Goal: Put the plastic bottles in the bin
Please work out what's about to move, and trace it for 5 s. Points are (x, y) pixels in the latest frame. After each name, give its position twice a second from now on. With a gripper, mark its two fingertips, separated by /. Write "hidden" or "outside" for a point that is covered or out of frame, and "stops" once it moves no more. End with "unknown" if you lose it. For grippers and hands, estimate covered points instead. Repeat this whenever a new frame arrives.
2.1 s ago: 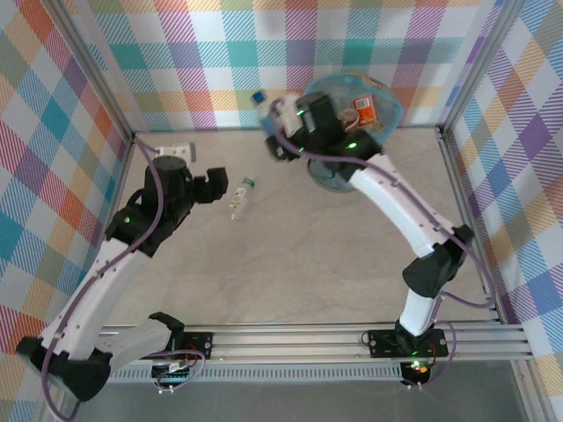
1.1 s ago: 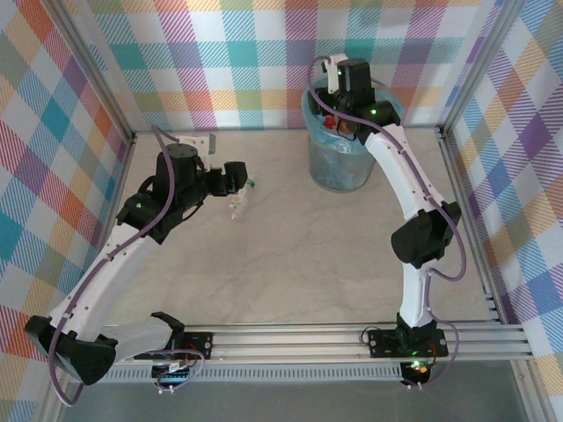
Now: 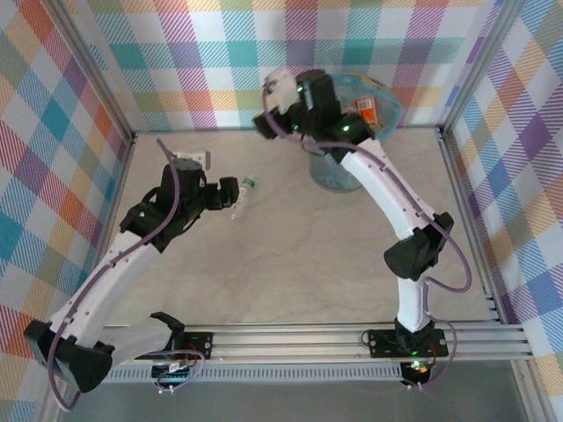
clear bottle with white cap and green-white label: (240, 198) (240, 198) hidden hidden (263, 195) (263, 194) (268, 176) (276, 146) (309, 111) (347, 92) (347, 102)
robot's left gripper: (201, 184)/(232, 183) (163, 222)/(199, 220) (166, 225)/(202, 223) (171, 224)/(207, 224) (172, 224)/(208, 223) (171, 223)/(207, 222) (170, 225)/(205, 224) (170, 226)/(205, 224) (179, 220)/(213, 218) stops
robot's right gripper: (260, 117)/(282, 100) (246, 211)/(242, 180) (230, 217)/(220, 190) (244, 230)/(234, 205) (233, 200)/(242, 173) (249, 193)/(272, 177) (259, 201)/(276, 191) (265, 204)/(279, 196) (318, 100)/(339, 93) (338, 107)/(363, 102) (344, 104)/(369, 100)

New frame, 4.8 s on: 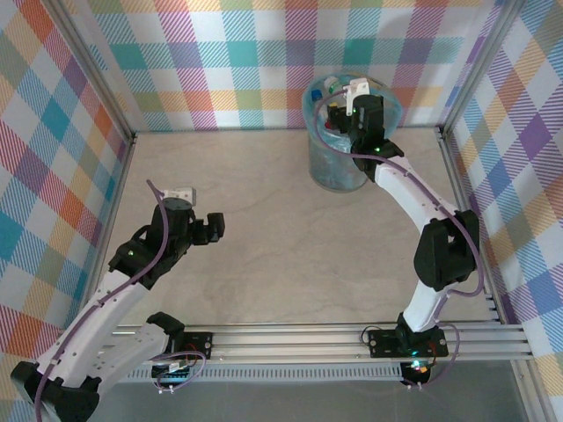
clear bottle with white cap and green-white label: (343, 101) (352, 104) (361, 108) (370, 111) (370, 115) (370, 118) (368, 118) (366, 117) hidden (368, 113) (368, 114)
robot's left gripper: (181, 218)/(216, 217) (183, 217)/(218, 215) (186, 215)/(220, 214) (190, 214)/(224, 213) (191, 212)/(225, 212) (195, 209)/(228, 208) (196, 205)/(229, 204) (195, 205)/(228, 204) (195, 207)/(228, 205) (188, 209)/(221, 207) (188, 209)/(221, 207)
robot's right gripper: (338, 104)/(369, 99) (369, 106)/(395, 106) (366, 103)/(388, 104) (369, 98)/(390, 100) (366, 102)/(386, 106) (363, 109)/(382, 113) (365, 112)/(385, 118) (351, 109)/(380, 122) (336, 113)/(373, 117) (339, 120)/(374, 115) (339, 88)/(364, 85)

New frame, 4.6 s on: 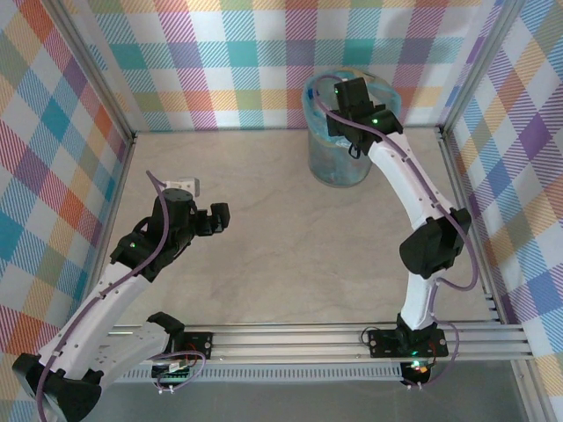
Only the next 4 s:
robot's left gripper: (188, 209)/(221, 207) (188, 209)/(221, 207) (185, 212)/(218, 209) (186, 212)/(219, 209) (185, 203)/(219, 201) (171, 193)/(206, 189) (166, 215)/(197, 210) (183, 212)/(211, 211) (183, 211)/(211, 209)
robot's right gripper: (339, 120)/(372, 115) (338, 80)/(363, 77) (357, 100)/(376, 100) (356, 98)/(380, 101) (356, 83)/(389, 90) (386, 168)/(423, 173) (360, 218)/(390, 215) (353, 213)/(381, 205) (356, 211)/(383, 203)

